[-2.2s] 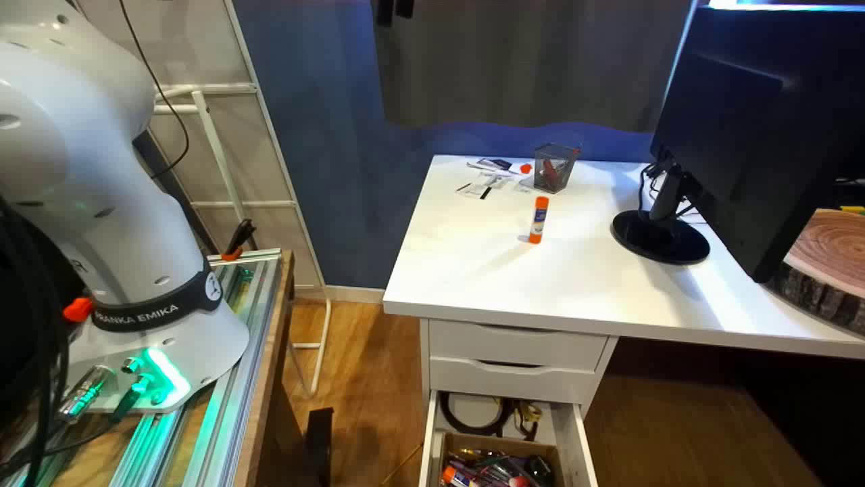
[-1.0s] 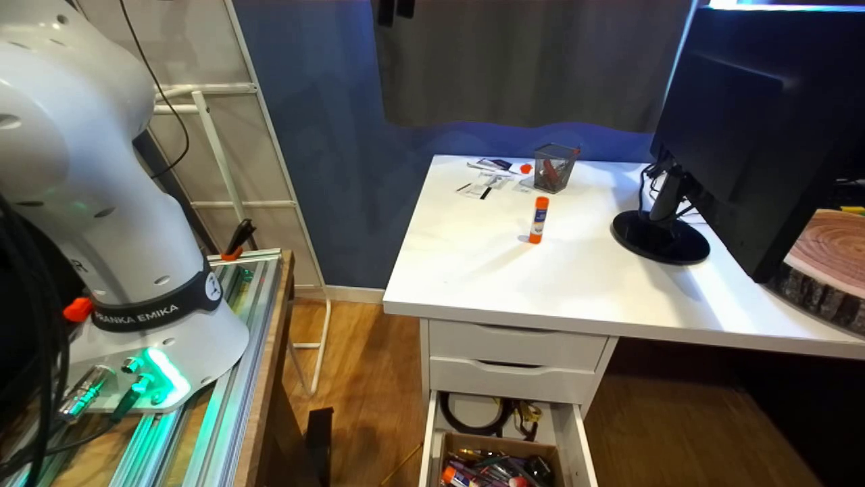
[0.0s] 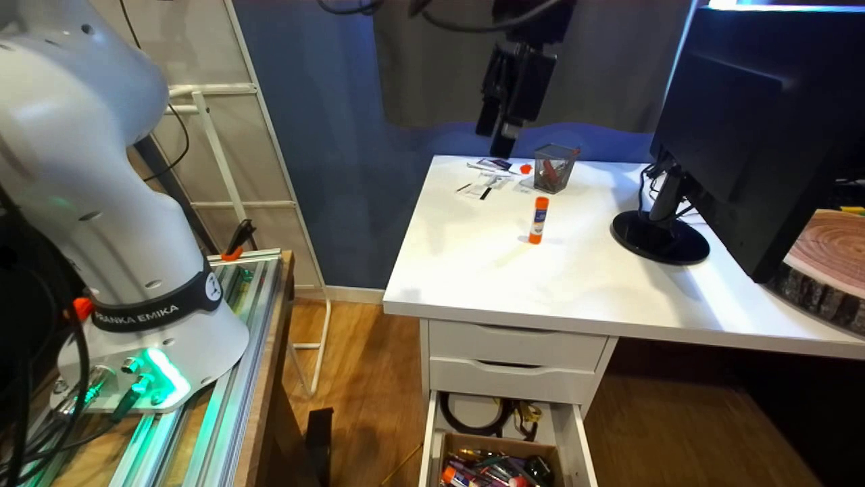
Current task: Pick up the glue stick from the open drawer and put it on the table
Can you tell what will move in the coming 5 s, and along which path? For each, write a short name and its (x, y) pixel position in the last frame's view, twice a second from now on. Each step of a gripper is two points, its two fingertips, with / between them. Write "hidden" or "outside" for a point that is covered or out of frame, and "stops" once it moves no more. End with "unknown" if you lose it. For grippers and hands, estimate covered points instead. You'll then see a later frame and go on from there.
gripper: (501, 156)/(486, 137) (491, 323)/(489, 280) (477, 396)/(478, 345) (472, 407)/(475, 356) (458, 475)/(470, 419) outside/(462, 448) outside/(465, 453) outside/(467, 468) outside/(464, 474) outside/(476, 473) outside/(478, 474)

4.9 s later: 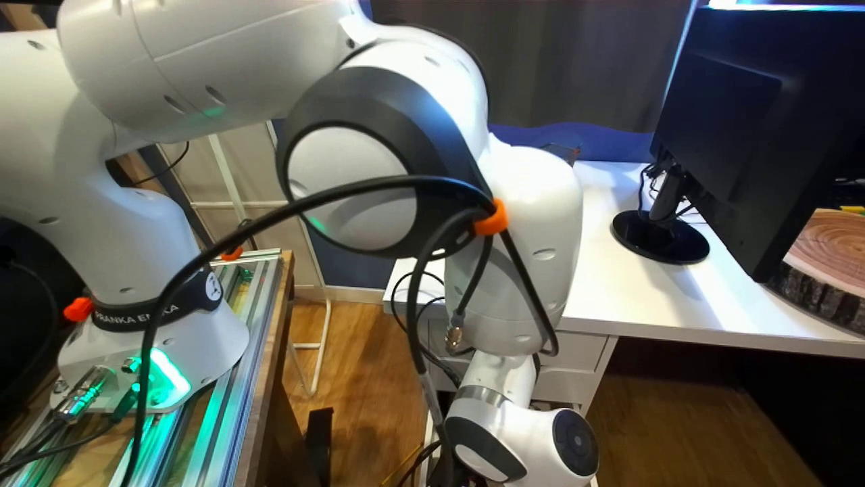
orange-capped glue stick: hidden hidden hidden hidden (491, 465) (522, 373) (542, 337) (561, 288) (546, 250) (509, 261) (497, 257)
gripper: outside/(478, 474) outside/(471, 486) outside outside outside/(526, 472) (532, 391)/(533, 373) (546, 344)/(545, 327) (567, 308)/(562, 292) (555, 249)/(548, 237) (515, 268)/(509, 257) (501, 263)/(497, 252)

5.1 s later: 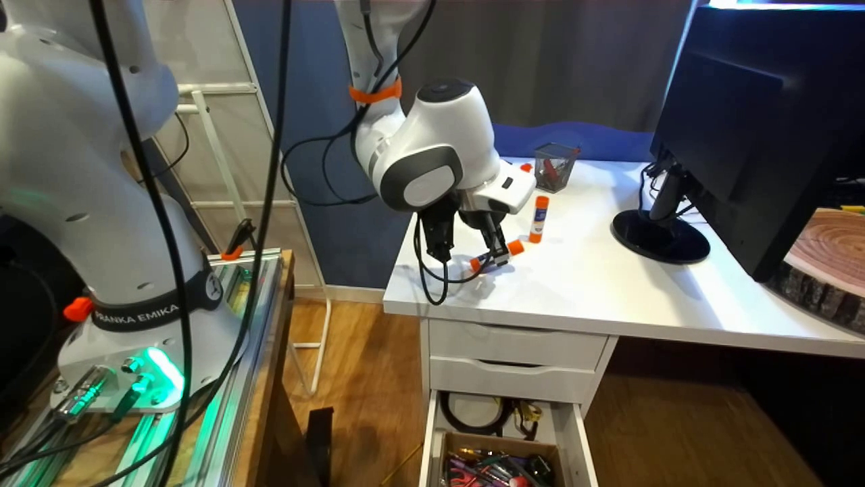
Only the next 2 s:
gripper: (502, 263)/(497, 252) (502, 266)/(498, 254) (499, 274)/(491, 244) (494, 268)/(485, 234) (475, 243)/(463, 210)

